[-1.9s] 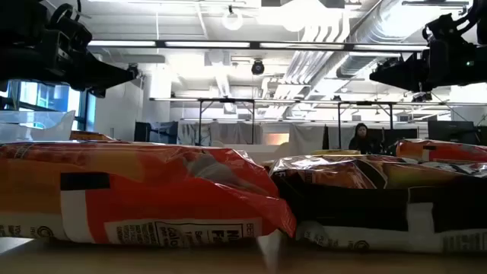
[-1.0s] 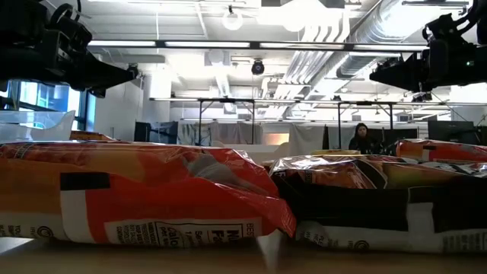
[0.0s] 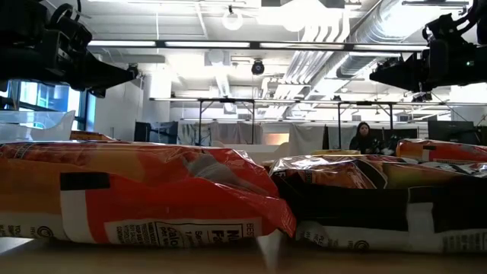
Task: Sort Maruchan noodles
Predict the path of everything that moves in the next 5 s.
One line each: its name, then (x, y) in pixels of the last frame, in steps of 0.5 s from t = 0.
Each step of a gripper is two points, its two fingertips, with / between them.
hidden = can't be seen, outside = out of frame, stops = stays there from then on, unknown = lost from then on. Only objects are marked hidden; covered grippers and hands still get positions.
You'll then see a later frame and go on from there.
red noodle packet: (444, 152) (444, 152) (444, 152) (444, 152) (444, 152) (444, 152) (444, 152) (442, 152) (414, 153) (379, 153) (370, 152)
robot's right gripper: (369, 78)/(369, 78) (370, 80)/(370, 80) (370, 76)/(370, 76) (370, 55)/(370, 55) (383, 113)/(387, 115) (412, 133)/(425, 134) (453, 127)/(465, 127) (455, 129)/(456, 129) (402, 153)/(402, 153) (389, 125)/(394, 126) (386, 152)/(411, 160)

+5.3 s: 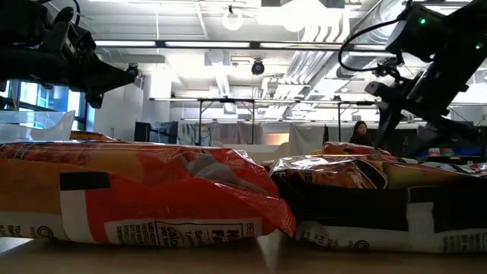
red noodle packet: (358, 152) (357, 152) (354, 152) (342, 149) (319, 141) (326, 150) (324, 150) (312, 150) (296, 141) (273, 110) (269, 114)
robot's right gripper: (374, 147)/(398, 159) (363, 145)/(384, 159) (362, 149)/(379, 166) (356, 142)/(360, 147) (322, 78)/(322, 78) (328, 126)/(344, 135) (324, 140)/(347, 154) (303, 148)/(323, 163) (301, 146)/(305, 149) (282, 88)/(286, 91) (272, 107)/(275, 107)

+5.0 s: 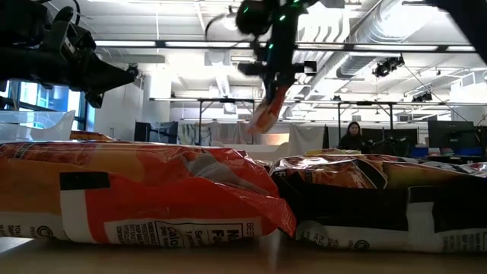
red noodle packet: (268, 113) (280, 131) (282, 138) (283, 142) (289, 141) stops
white plastic bin: (252, 155) (260, 153) (262, 153) (263, 154) (268, 154) stops
robot's right gripper: (271, 105)/(275, 105) (281, 127)/(284, 125) (281, 134)/(288, 130) (277, 138)/(286, 133) (289, 137)/(295, 134) (283, 107)/(292, 102) (301, 110)/(302, 110) (325, 153)/(325, 153) (356, 172)/(356, 172) (420, 167)/(420, 167) (402, 146)/(402, 146)

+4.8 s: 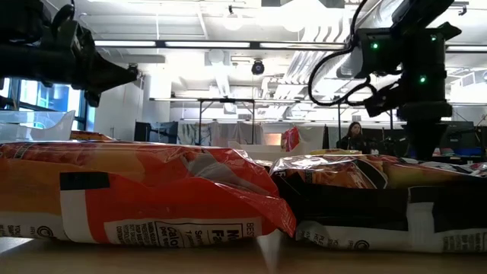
black and white noodle packet: hidden hidden hidden hidden hidden hidden (184, 142) (192, 133) (197, 125) (203, 116) (204, 85)
robot's left gripper: (137, 79)/(137, 79) (145, 99)/(145, 99) (156, 121)/(161, 123) (148, 146)/(157, 154) (143, 161)/(148, 168) (157, 149)/(158, 149) (174, 122)/(174, 122) (187, 107)/(187, 107) (195, 94)/(195, 94) (195, 85)/(195, 83) (168, 56)/(167, 48)
robot's right gripper: (424, 167)/(424, 167) (335, 105)/(335, 105) (318, 100)/(318, 100) (318, 100)/(318, 100) (317, 99)/(317, 99) (311, 96)/(312, 97) (252, 109)/(259, 106) (208, 113)/(210, 108) (201, 117)/(201, 115) (203, 116)/(203, 116) (229, 86)/(228, 87)

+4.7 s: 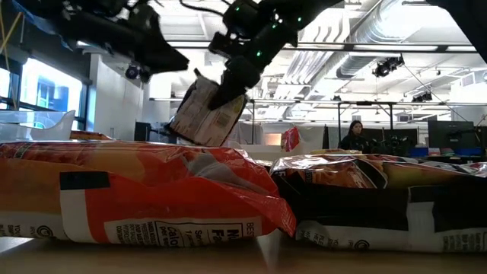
black and white noodle packet: (207, 111) (201, 67) (196, 24) (192, 4) (189, 2) (190, 3) (196, 11) (209, 37) (222, 63) (229, 71) (236, 65)
robot's left gripper: (187, 66)/(188, 61) (161, 53)/(159, 45) (160, 39)/(157, 28) (156, 9)/outside (157, 5)/outside (175, 1)/outside (174, 1)/outside (184, 48)/(183, 44) (211, 65)/(211, 62) (223, 62)/(223, 59) (223, 63)/(223, 60)
robot's right gripper: (210, 107)/(210, 107) (233, 56)/(232, 59) outside/(203, 4) outside outside outside outside/(194, 6) (225, 25)/(231, 32) (221, 34)/(225, 47) (231, 63)/(233, 71) (231, 67)/(232, 71)

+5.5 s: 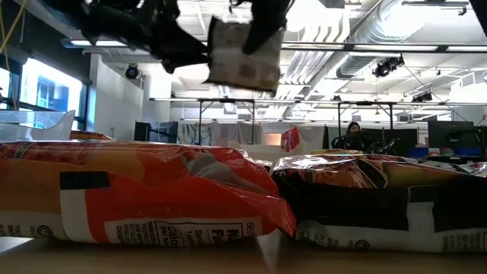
black and white noodle packet: (245, 56) (294, 37) hidden hidden hidden hidden hidden hidden hidden hidden hidden
robot's left gripper: (208, 60)/(206, 51) (193, 55)/(191, 45) (194, 56)/(191, 45) (194, 55)/(193, 46) (194, 55)/(193, 45) (194, 55)/(193, 45) (194, 55)/(193, 46) (193, 63)/(193, 53) (182, 98)/(182, 90) (181, 102)/(182, 92) (201, 114)/(201, 103)
robot's right gripper: (246, 53)/(246, 56) (326, 20)/(323, 27) outside outside outside outside outside outside (426, 38)/(425, 39) (327, 108)/(327, 108) (312, 141)/(312, 149)

